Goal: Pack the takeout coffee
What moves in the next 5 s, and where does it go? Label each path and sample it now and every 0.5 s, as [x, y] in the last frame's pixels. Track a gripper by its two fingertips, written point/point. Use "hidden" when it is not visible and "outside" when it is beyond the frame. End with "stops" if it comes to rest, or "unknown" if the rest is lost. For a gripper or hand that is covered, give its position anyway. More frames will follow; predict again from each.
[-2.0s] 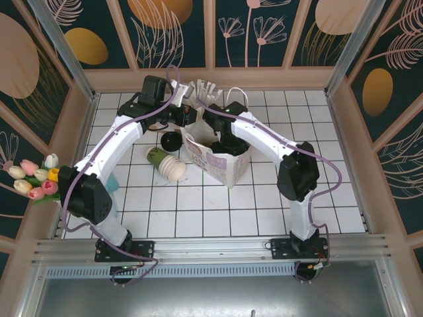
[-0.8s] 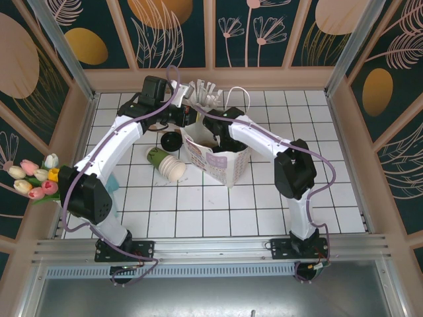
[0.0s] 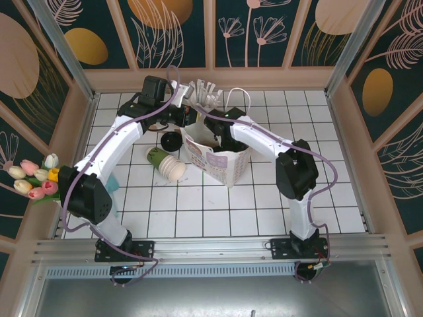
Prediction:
printed white paper bag: [216, 147] [216, 146] [216, 145] [216, 144] [216, 144] [217, 144] [217, 145] [213, 146] [204, 153] [206, 156] [207, 156]
coffee cup with black lid: hidden hidden hidden hidden hidden [225, 153] [225, 153] hidden [210, 160] [215, 162] [216, 162]
stack of green paper cups: [166, 164] [166, 164] [166, 164] [166, 164] [166, 164] [166, 164] [166, 164] [165, 165] [157, 169] stops
paper-wrapped straw: [213, 101] [213, 101] [213, 101] [213, 101] [213, 101] hidden [213, 101] [213, 101] [213, 101] [213, 101] [216, 91]
robot's left gripper: [197, 116]/[198, 116] [198, 116]/[198, 116] [198, 116]/[198, 116] [198, 116]/[199, 116] [197, 115]/[198, 115] [197, 115]/[197, 115] [197, 115]/[197, 115] [191, 119]/[191, 119] [173, 131]/[173, 131] [179, 132]/[180, 131] [180, 134]/[182, 132]
robot's right gripper: [221, 167]/[240, 161] [222, 167]/[240, 161] [222, 166]/[240, 160] [219, 159]/[238, 153] [216, 156]/[238, 149] [212, 151]/[235, 141] [205, 130]/[229, 120] [228, 103]/[254, 95] [254, 94]/[274, 97] [231, 86]/[240, 87] [216, 89]/[220, 90]

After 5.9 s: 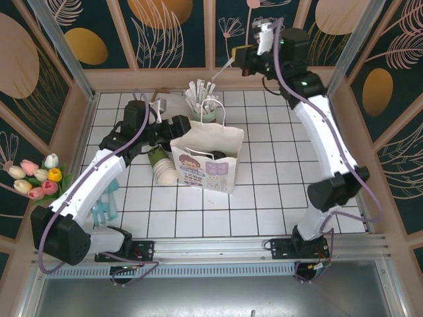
paper-wrapped straw: [223, 68] [260, 71] [230, 111] [193, 140] hidden hidden hidden hidden hidden hidden hidden
white paper napkin: [169, 112] [169, 112] [169, 112] [169, 112] [169, 112] [169, 112] [169, 112] [169, 112] [167, 110] [159, 100] [151, 90]
robot's left gripper: [175, 130]/[189, 124] [145, 110]/[166, 101] [137, 123]/[158, 110] [133, 127]/[153, 114] [145, 115]/[165, 104] [160, 131]/[172, 116] [162, 127]/[170, 115] [157, 129]/[167, 117] [158, 130]/[167, 119] [161, 126]/[165, 121] [157, 111]/[158, 111]
robot's right gripper: [233, 52]/[233, 52] [274, 61]/[274, 60] [248, 102]/[248, 101] [199, 124]/[199, 124] [205, 137]/[220, 123] [218, 109]/[240, 96] [218, 109]/[240, 96] [220, 109]/[242, 96] [220, 109]/[243, 96] [222, 109]/[245, 95] [225, 109]/[249, 96]

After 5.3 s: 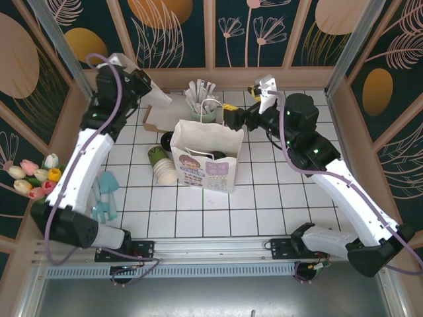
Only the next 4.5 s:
white paper napkin: [146, 85] [154, 89] [163, 93] [196, 112] [204, 135] [198, 142] stops
robot's left gripper: [145, 76]/[145, 76] [151, 65]/[151, 64] [155, 73]/[159, 70] [103, 85]/[125, 74] [129, 134]/[148, 119] [134, 137]/[152, 122] [116, 143]/[134, 127] [104, 155]/[127, 144] [110, 146]/[134, 141] [113, 143]/[136, 139]
robot's right gripper: [224, 105]/[248, 90] [181, 114]/[193, 83] [169, 89]/[169, 89] [204, 118]/[205, 117] [210, 144]/[210, 144] [210, 157]/[211, 151] [232, 135]/[249, 110] [302, 140]/[325, 148] [291, 141]/[312, 147] [285, 142]/[307, 145]

